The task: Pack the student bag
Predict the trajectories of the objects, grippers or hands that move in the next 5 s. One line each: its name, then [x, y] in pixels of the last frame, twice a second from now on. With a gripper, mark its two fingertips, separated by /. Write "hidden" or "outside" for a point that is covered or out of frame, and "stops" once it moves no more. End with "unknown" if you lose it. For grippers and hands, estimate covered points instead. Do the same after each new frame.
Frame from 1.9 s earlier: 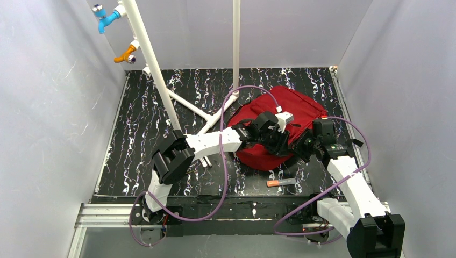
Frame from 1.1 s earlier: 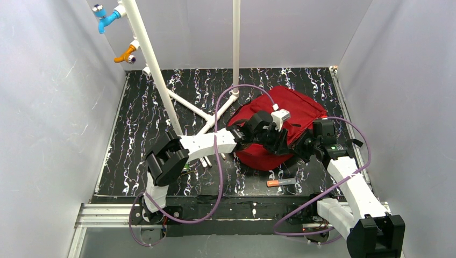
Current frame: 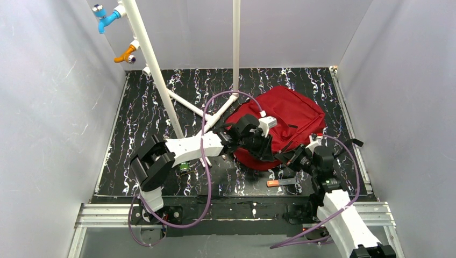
left gripper: [272, 161]/[275, 159] [271, 149]/[274, 147] [271, 152]/[275, 150] [271, 151]/[275, 149] [272, 150]/[276, 148] [274, 151]/[277, 149] [276, 153]/[279, 150] [274, 153]/[277, 151] [272, 154]/[275, 152] [270, 156]/[273, 154] [267, 158]/[271, 156]
right gripper: [276, 157]/[278, 155] [274, 151]/[276, 149] [274, 149]/[276, 147] [277, 147]/[279, 145] [281, 145]/[283, 142] [281, 147]/[283, 144] [281, 150]/[283, 148] [278, 150]/[281, 148] [276, 151]/[279, 148] [277, 153]/[279, 150] [279, 153]/[281, 150]

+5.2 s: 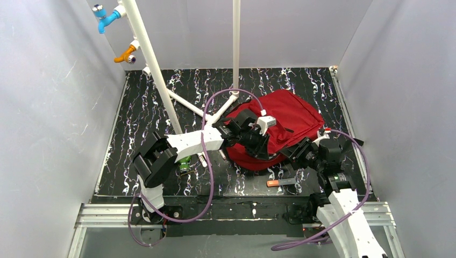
red backpack: [274, 130] [274, 130] [274, 130] [274, 130] [274, 130] [274, 130] [276, 128] [279, 126] [281, 126] [284, 125] [287, 119]
left gripper: [266, 160]/[269, 158] [267, 158]/[271, 156] [269, 156]/[272, 154] [269, 156]/[273, 154] [269, 156]/[272, 154] [269, 155]/[272, 154] [268, 153]/[271, 152] [267, 150]/[270, 149] [271, 152]/[274, 150] [263, 151]/[265, 149] [257, 142]/[260, 140]
right gripper: [280, 153]/[282, 150] [278, 153]/[280, 150] [277, 153]/[279, 151] [276, 153]/[279, 151] [276, 153]/[279, 151] [276, 153]/[279, 151] [285, 148]/[285, 146] [299, 141]/[295, 137] [290, 151]/[288, 147] [292, 151]/[291, 148] [298, 143]/[295, 138]

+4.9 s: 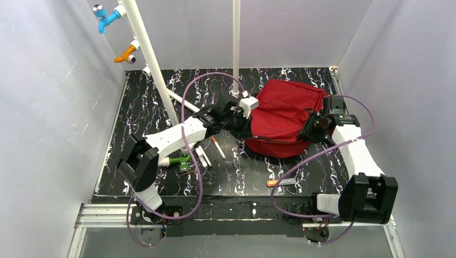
red backpack: [286, 118] [290, 121] [293, 123] [292, 119] [292, 120] [294, 123] [294, 123] [293, 123] [290, 127] [287, 130] [286, 130]
left gripper: [249, 139]/[252, 137] [278, 152]/[282, 150] [270, 156]/[272, 154] [264, 137]/[267, 135] [258, 139]/[261, 137] [258, 148]/[261, 146] [254, 144]/[257, 142] [251, 141]/[254, 139] [245, 125]/[252, 120] [242, 117]/[251, 111] [248, 134]/[254, 130]
right gripper: [300, 139]/[299, 135] [292, 153]/[285, 146] [291, 155]/[289, 152] [298, 148]/[296, 145] [299, 146]/[292, 143] [266, 153]/[260, 143] [254, 154]/[252, 148] [253, 154]/[251, 148] [249, 156]/[247, 150] [252, 153]/[249, 148] [278, 138]/[274, 132]

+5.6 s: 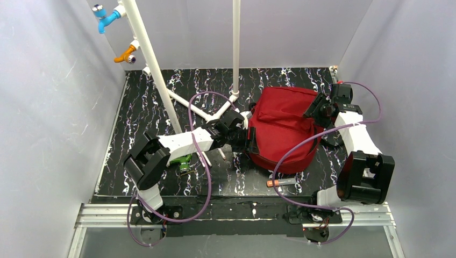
red backpack: [285, 130] [286, 130] [286, 130] [286, 130] [284, 130] [276, 129] [268, 128] stops
left gripper: [254, 153]/[258, 151] [255, 154]/[259, 152] [254, 155]/[256, 153] [254, 155]/[256, 153] [253, 155]/[256, 153] [253, 156]/[256, 154] [255, 150]/[260, 147] [261, 134]/[273, 128] [266, 126]/[276, 121] [271, 118]/[279, 115] [271, 117]/[279, 113]
right gripper: [309, 120]/[304, 115] [310, 114]/[304, 110] [309, 115]/[303, 111] [308, 117]/[303, 113] [301, 118]/[296, 114] [285, 115]/[280, 112] [280, 116]/[275, 113] [299, 125]/[292, 120] [298, 131]/[294, 126] [298, 135]/[294, 131] [298, 135]/[294, 131]

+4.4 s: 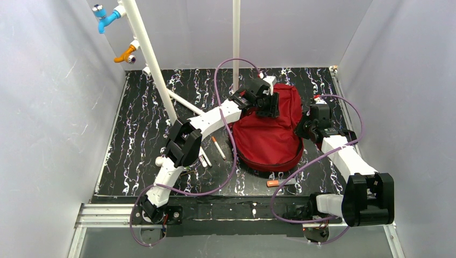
left gripper: [271, 118]/[279, 115] [271, 117]/[279, 113] [273, 118]/[281, 113] [275, 119]/[280, 115] [267, 119]/[271, 116] [249, 120]/[252, 117] [242, 121]/[246, 118] [239, 137]/[245, 133] [238, 149]/[247, 145] [225, 166]/[232, 160] [201, 175]/[210, 163]
right gripper: [298, 135]/[294, 131] [298, 135]/[294, 131] [298, 135]/[294, 131] [298, 135]/[294, 131] [300, 135]/[296, 131] [303, 133]/[300, 129] [294, 120]/[287, 117] [273, 119]/[265, 116] [269, 131]/[262, 126] [266, 134]/[261, 127] [228, 161]/[221, 148]

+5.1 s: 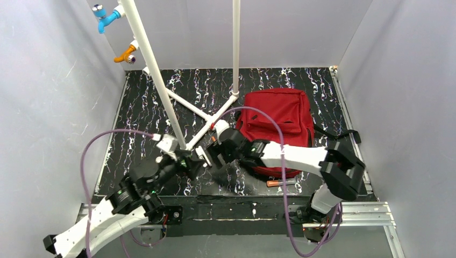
small white stapler: [203, 156] hidden hidden hidden [207, 143] [225, 133] [259, 121] hidden [290, 131] [289, 129] [288, 123]
left gripper: [194, 178]/[203, 164] [173, 183]/[182, 163] [174, 182]/[183, 162] [176, 181]/[185, 161] [180, 179]/[189, 160] [191, 174]/[202, 156] [216, 160]/[227, 144] [250, 138]/[260, 127] [257, 123]/[270, 113] [261, 131]/[276, 119] [261, 138]/[276, 127]
right gripper: [217, 169]/[209, 154] [201, 172]/[193, 161] [201, 172]/[196, 163] [205, 162]/[202, 153] [213, 151]/[212, 143] [230, 143]/[229, 135] [271, 137]/[268, 127] [293, 148]/[290, 138] [292, 145]/[289, 136] [291, 142]/[287, 134] [291, 135]/[286, 128]

